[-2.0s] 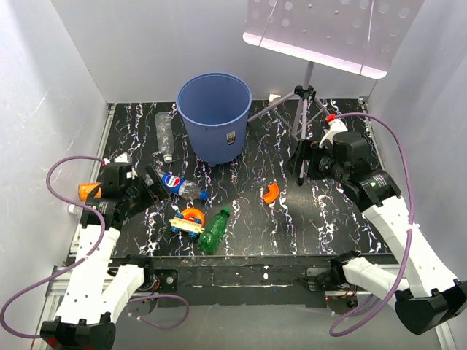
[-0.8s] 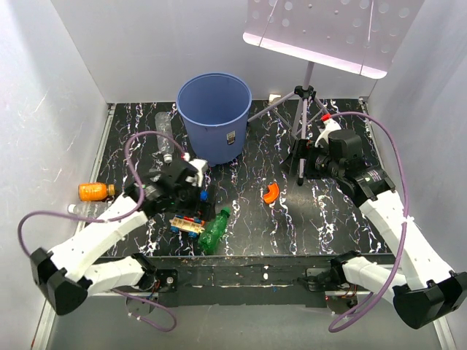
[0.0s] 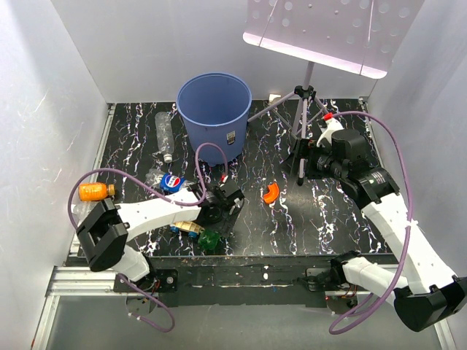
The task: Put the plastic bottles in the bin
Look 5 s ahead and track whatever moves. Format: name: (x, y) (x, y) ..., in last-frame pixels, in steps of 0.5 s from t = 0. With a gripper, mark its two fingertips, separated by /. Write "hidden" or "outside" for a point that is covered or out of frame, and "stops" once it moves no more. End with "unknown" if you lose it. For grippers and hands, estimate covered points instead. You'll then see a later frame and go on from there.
green plastic bottle: (214, 231) (214, 232) (235, 160) (218, 89) (210, 119) hidden hidden hidden hidden hidden hidden
Pepsi bottle with blue cap: (175, 185) (175, 185) (175, 185) (175, 185) (175, 185) (175, 185) (175, 185) (173, 186) (162, 154) (160, 83) (209, 91)
robot's left gripper: (203, 225)/(223, 235) (209, 229)/(218, 234) (225, 165)/(237, 170) (206, 82)/(218, 82) (192, 92)/(221, 89) (136, 172)/(162, 155) (159, 189)/(177, 170) (167, 198)/(181, 179) (159, 174)/(165, 167) (162, 75)/(171, 69) (190, 86)/(214, 74)
robot's right gripper: (281, 165)/(303, 166) (282, 166)/(304, 166) (283, 165)/(305, 165) (288, 164)/(310, 164) (286, 165)/(307, 166) (280, 165)/(301, 166) (284, 167)/(304, 166) (284, 168)/(304, 168) (285, 169)/(305, 168) (286, 170)/(306, 169) (292, 174)/(313, 174)

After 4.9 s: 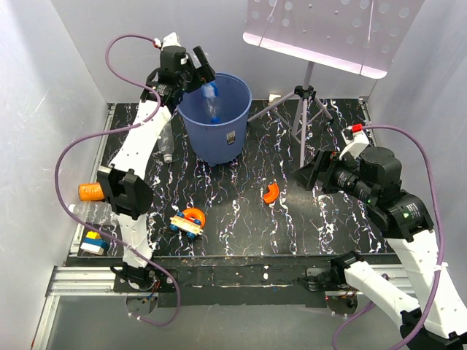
clear ribbed bottle with white cap: (99, 213) (99, 213) (99, 213) (99, 213) (99, 213) (99, 212) (91, 204) (106, 120) (179, 53) (221, 96) (225, 125)
orange juice bottle: (96, 192) hidden hidden hidden hidden (96, 192) (106, 173) (120, 190) hidden (88, 190) hidden
robot's left gripper: (190, 83)/(213, 71) (131, 119)/(157, 102) (100, 207)/(117, 183) (106, 225)/(120, 202) (116, 228)/(125, 206) (118, 231)/(124, 209) (115, 224)/(118, 212) (116, 165)/(125, 153) (178, 86)/(190, 81) (195, 101)/(219, 93) (121, 138)/(144, 118)
robot's right gripper: (292, 173)/(313, 173) (286, 173)/(307, 173) (282, 173)/(302, 173) (281, 173)/(301, 173) (282, 175)/(301, 175) (282, 176)/(301, 177) (283, 178)/(302, 179) (279, 176)/(298, 177) (284, 176)/(303, 178) (289, 176)/(310, 177) (285, 176)/(305, 177)

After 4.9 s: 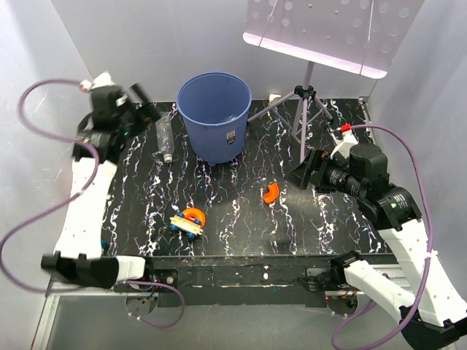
orange juice bottle: hidden hidden (98, 195) (97, 194) (95, 194) (109, 199) (125, 197) (128, 192) (121, 190) (115, 189) (116, 184)
robot's left gripper: (135, 127)/(160, 110) (105, 206)/(117, 181) (87, 200)/(105, 177) (82, 188)/(103, 171) (87, 189)/(108, 174) (92, 194)/(112, 178) (108, 204)/(126, 186) (112, 195)/(130, 176) (112, 187)/(133, 170) (104, 189)/(126, 173) (101, 192)/(123, 179)
robot's right gripper: (286, 176)/(306, 178) (283, 177)/(303, 178) (281, 176)/(300, 178) (279, 176)/(298, 179) (277, 175)/(295, 179) (276, 175)/(294, 178) (276, 175)/(293, 178) (276, 176)/(292, 180) (277, 179)/(294, 181) (274, 178)/(292, 180) (272, 174)/(289, 176)

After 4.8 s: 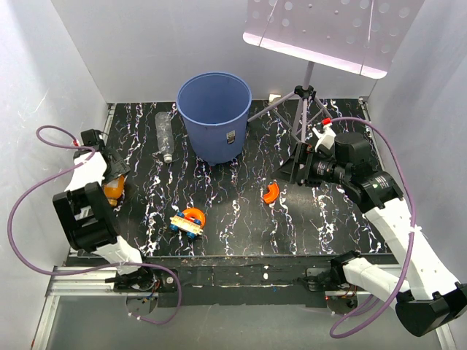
orange juice bottle: (114, 188) (121, 178) (128, 167) (162, 102) (208, 89) (223, 117) stops
clear bottle with white cap: (165, 136) (165, 136) (165, 136) (165, 136) (165, 136) (165, 136) (165, 136) (165, 136) (160, 130) (158, 102) (197, 65)
robot's left gripper: (101, 191)/(123, 177) (102, 192)/(120, 182) (117, 186)/(128, 179) (150, 97)/(164, 91) (201, 89)/(214, 84) (168, 86)/(194, 76) (135, 127)/(157, 115) (152, 143)/(171, 134) (161, 141)/(167, 138) (145, 101)/(153, 97) (196, 73)/(204, 71)
robot's right gripper: (272, 174)/(290, 177) (271, 170)/(288, 174) (274, 173)/(290, 177) (275, 175)/(291, 178) (281, 180)/(298, 182) (276, 179)/(294, 183) (273, 177)/(291, 181) (268, 171)/(287, 176) (269, 171)/(288, 175) (278, 177)/(295, 179) (281, 180)/(298, 183)

